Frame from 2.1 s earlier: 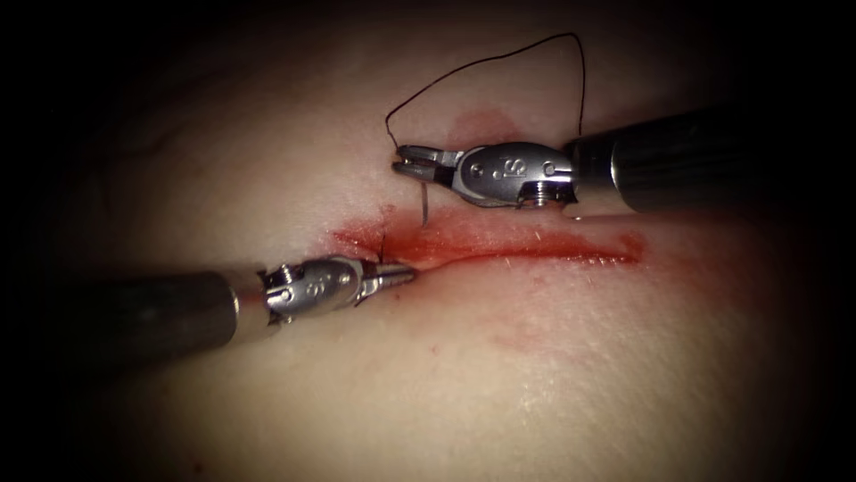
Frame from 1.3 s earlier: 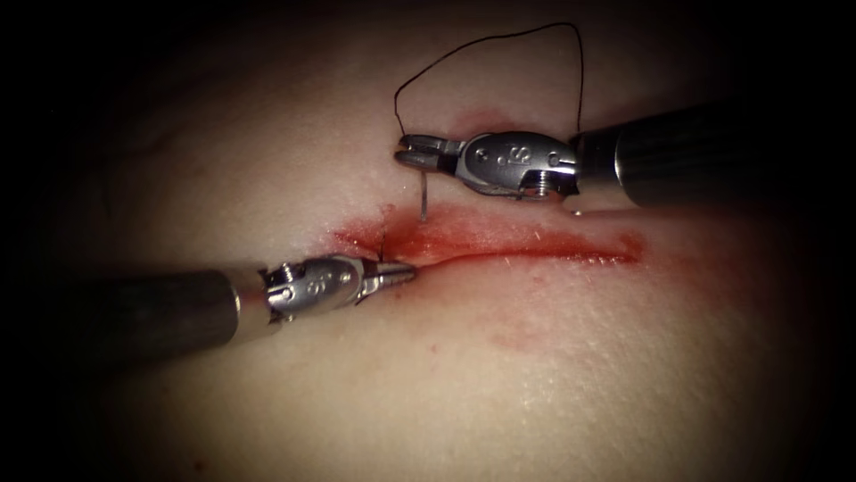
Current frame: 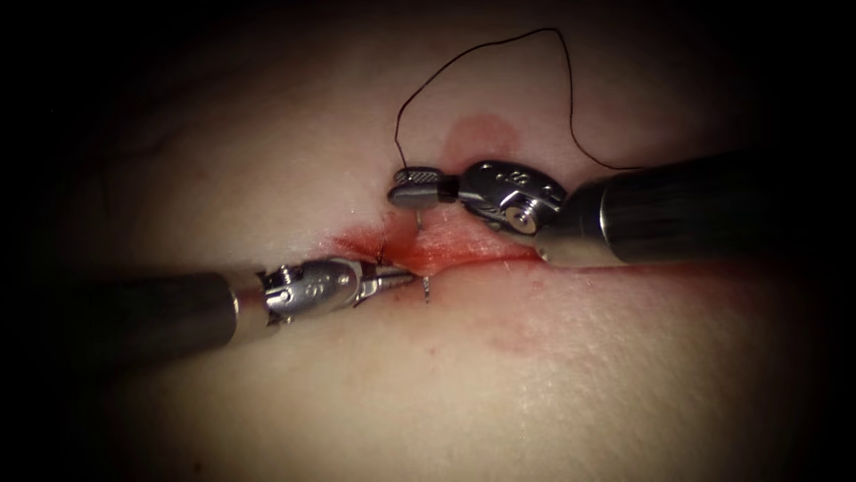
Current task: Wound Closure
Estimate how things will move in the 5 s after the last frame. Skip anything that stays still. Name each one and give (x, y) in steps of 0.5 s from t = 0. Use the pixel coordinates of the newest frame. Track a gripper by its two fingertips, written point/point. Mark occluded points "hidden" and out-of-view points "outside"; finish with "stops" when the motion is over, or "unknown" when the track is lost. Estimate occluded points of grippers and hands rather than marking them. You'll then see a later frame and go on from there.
curved suture needle: (419, 236) (423, 253) (425, 272) (420, 246) (430, 229) (427, 216) (415, 222) (417, 212) (421, 195) (419, 187) (425, 206)
black suture thread: (515, 90) (546, 102) (548, 111) (518, 92) (510, 71) (525, 61) (467, 85) (457, 83) (458, 67) (450, 49) (461, 68)
right gripper: (395, 177)/(389, 195) (405, 195)/(399, 213) (408, 217)/(400, 236) (400, 191)/(395, 210) (411, 175)/(407, 192) (418, 163)/(417, 178) (392, 182)/(391, 196) (397, 176)/(396, 189) (407, 157)/(406, 171) (402, 140)/(401, 154) (404, 162)/(404, 174)

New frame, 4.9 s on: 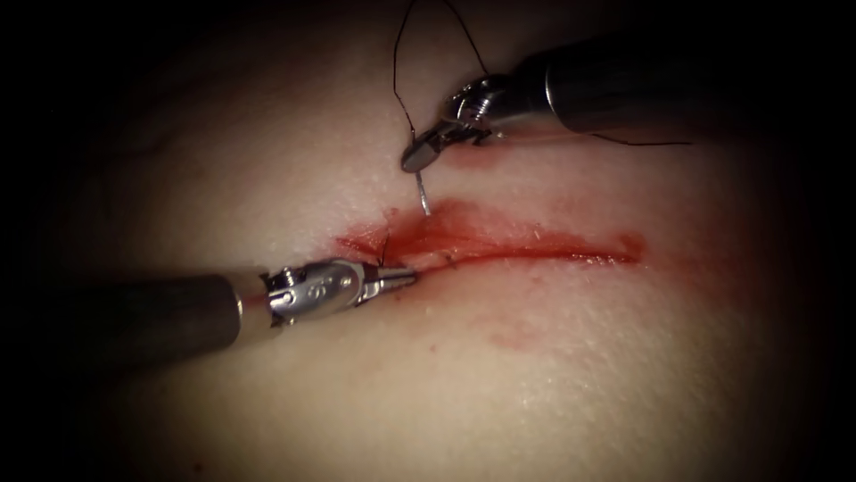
curved suture needle: (424, 201) (427, 226) (433, 262) (448, 282) (436, 255) (434, 250) stops
black suture thread: (461, 67) (461, 74) (437, 99) (464, 116) (501, 93) (520, 90) (529, 89) (533, 85) stops
left gripper: (415, 270)/(416, 281) (416, 272)/(417, 281) (419, 276)/(419, 284) (422, 283)/(423, 288) (419, 277)/(421, 285) (418, 272)/(423, 301) (429, 291)/(432, 325) (439, 296)/(441, 328) (441, 280)/(444, 321) (447, 271)/(451, 315) (457, 266)/(463, 307)
right gripper: (404, 157)/(404, 169) (404, 182)/(405, 194) (411, 224)/(413, 237) (426, 243)/(429, 257) (464, 210)/(461, 242) (494, 195)/(491, 230) (503, 199)/(500, 234) (499, 209)/(496, 246) (496, 215)/(493, 252) (494, 219)/(492, 256) (494, 224)/(492, 260)

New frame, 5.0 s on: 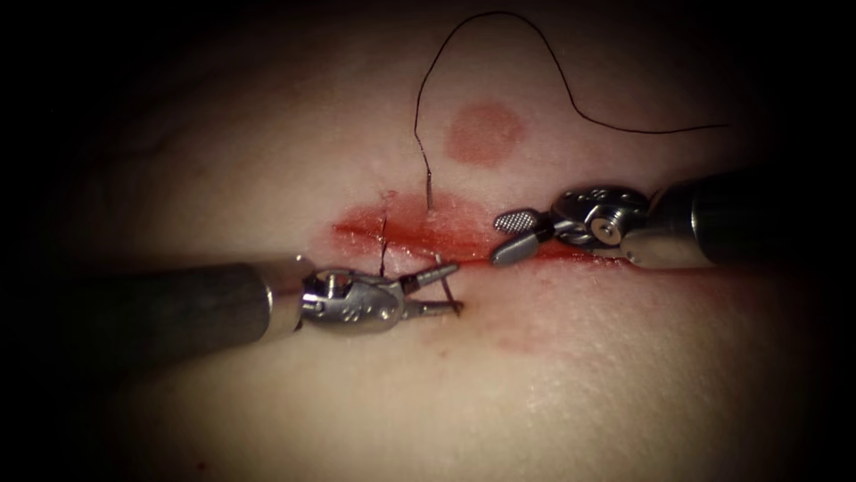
curved suture needle: (437, 245) (438, 244) (433, 251) (428, 278) (432, 315) (418, 256) (419, 190) (412, 148) (401, 190) (404, 223) (407, 225)
black suture thread: (538, 82) (534, 82) (532, 87) (534, 99) (532, 114) (505, 115) (488, 115) (482, 126) (479, 138) stops
left gripper: (457, 266)/(463, 307) (466, 268)/(470, 299) (460, 288)/(461, 304) (445, 314)/(448, 332) (452, 351)/(453, 368) (447, 300)/(447, 319) (450, 242)/(450, 262) (433, 195)/(434, 216) (421, 243)/(422, 262) (422, 282)/(421, 299) (426, 289)/(424, 305)
right gripper: (494, 224)/(492, 260) (493, 224)/(492, 261) (491, 225)/(489, 262) (487, 227)/(484, 264) (483, 229)/(480, 265) (482, 233)/(478, 270) (483, 223)/(480, 258) (498, 183)/(494, 214) (490, 162)/(488, 191) (445, 179)/(443, 208) (408, 193)/(405, 221)

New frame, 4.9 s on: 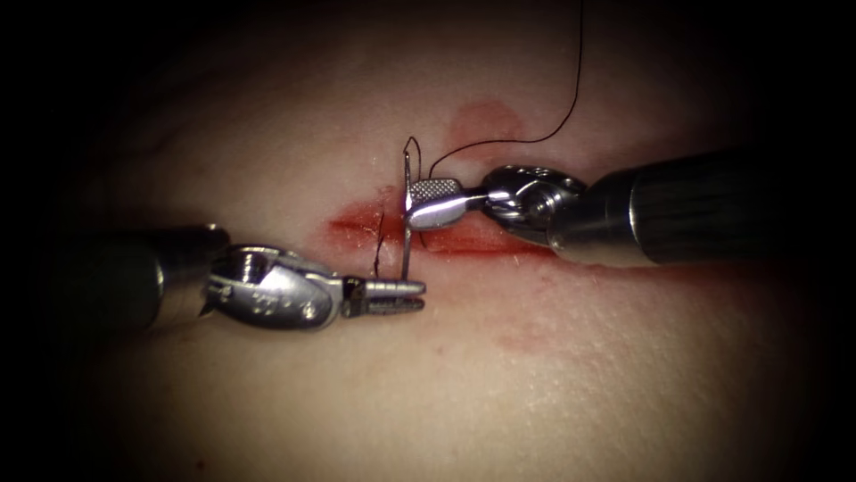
curved suture needle: (407, 225) (409, 226) (412, 228) (416, 231) (421, 237) (455, 228) (457, 205) (448, 198) (439, 197) (430, 200) (421, 202)
black suture thread: (480, 142) (481, 142) (481, 142) (483, 142) (486, 141) (491, 139) (488, 137) (485, 136) (476, 137) (463, 140) (449, 143)
left gripper: (425, 288)/(424, 304) (427, 292)/(426, 309) (429, 297)/(428, 313) (428, 290)/(427, 320) (421, 264)/(423, 329) (409, 258)/(415, 321) (416, 237)/(419, 256) (410, 248)/(412, 262) (410, 262)/(411, 275) (413, 279)/(413, 291) (416, 296)/(416, 308)
right gripper: (409, 191)/(407, 221) (403, 200)/(401, 222) (396, 208)/(395, 224) (395, 211)/(395, 223) (403, 208)/(403, 218) (439, 191)/(437, 205) (440, 158)/(439, 171) (429, 149)/(427, 164) (418, 149)/(417, 164) (408, 153)/(407, 169) (399, 158)/(397, 174)

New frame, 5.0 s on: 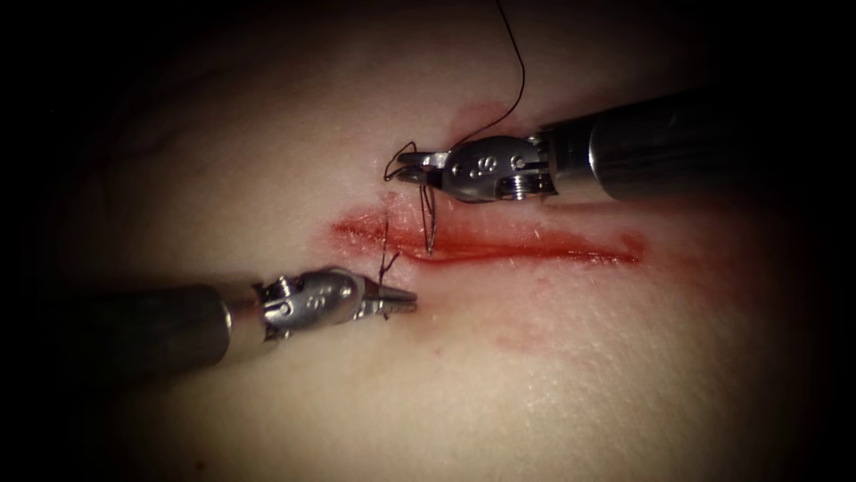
curved suture needle: (421, 202) (424, 213) (427, 224) (427, 215) (425, 218) (426, 222) (426, 232) (424, 245) (422, 258) (416, 272) (411, 286)
black suture thread: (449, 143) (450, 149) (451, 155) (461, 160) (461, 172) (466, 169) (470, 167) (473, 166) (474, 165) (469, 168) (468, 171)
left gripper: (416, 296)/(416, 308) (410, 298)/(410, 309) (405, 300)/(405, 310) (406, 300)/(406, 311) (409, 300)/(409, 311) (411, 302)/(411, 313) (411, 304)/(411, 315) (408, 306)/(409, 317) (406, 308)/(408, 319) stops
right gripper: (399, 158)/(397, 174) (398, 173)/(396, 189) (397, 188)/(395, 203) (402, 177)/(400, 193) (402, 176)/(399, 191) (402, 174)/(399, 188) (402, 179)/(398, 193) (401, 191)/(397, 205) (398, 202)/(394, 217) (388, 214)/(383, 233) (387, 234)/(380, 253)

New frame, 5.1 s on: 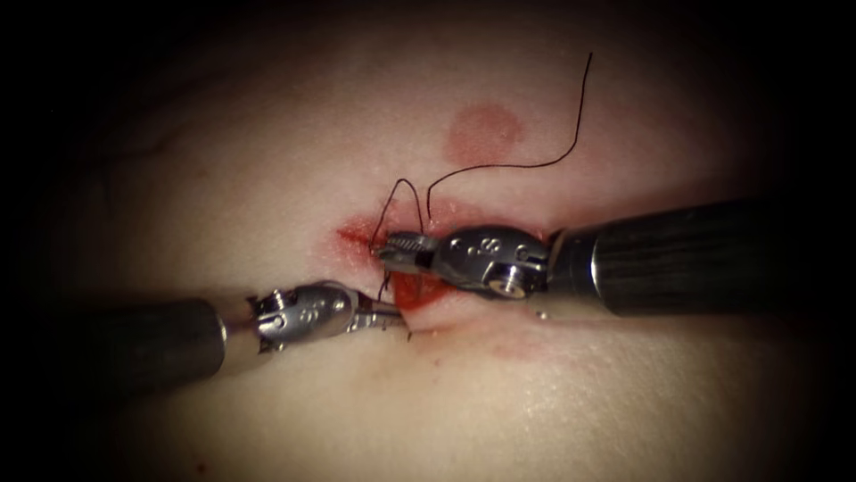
curved suture needle: (411, 289) (411, 293) (413, 290) (418, 281) (425, 269) (430, 254) (430, 264) (429, 270) (429, 270) (431, 267) (432, 264)
black suture thread: (468, 171) (468, 171) (468, 171) (471, 169) (476, 165) (490, 154) (485, 149) (481, 148) stops
left gripper: (404, 312)/(407, 323) (403, 312)/(406, 323) (403, 312)/(405, 323) (407, 310)/(407, 320) (411, 306)/(411, 317) (412, 305)/(413, 316) (409, 308)/(410, 319) (408, 310)/(407, 320) (407, 310)/(406, 321) (403, 309)/(403, 336) (400, 307)/(401, 351)
right gripper: (387, 238)/(380, 257) (385, 245)/(379, 265) (391, 247)/(383, 268) (399, 240)/(387, 268) (406, 224)/(390, 267) (418, 193)/(397, 243) (415, 200)/(405, 225) (422, 207)/(415, 228) (439, 206)/(427, 242) (462, 204)/(448, 245) (479, 202)/(464, 242)

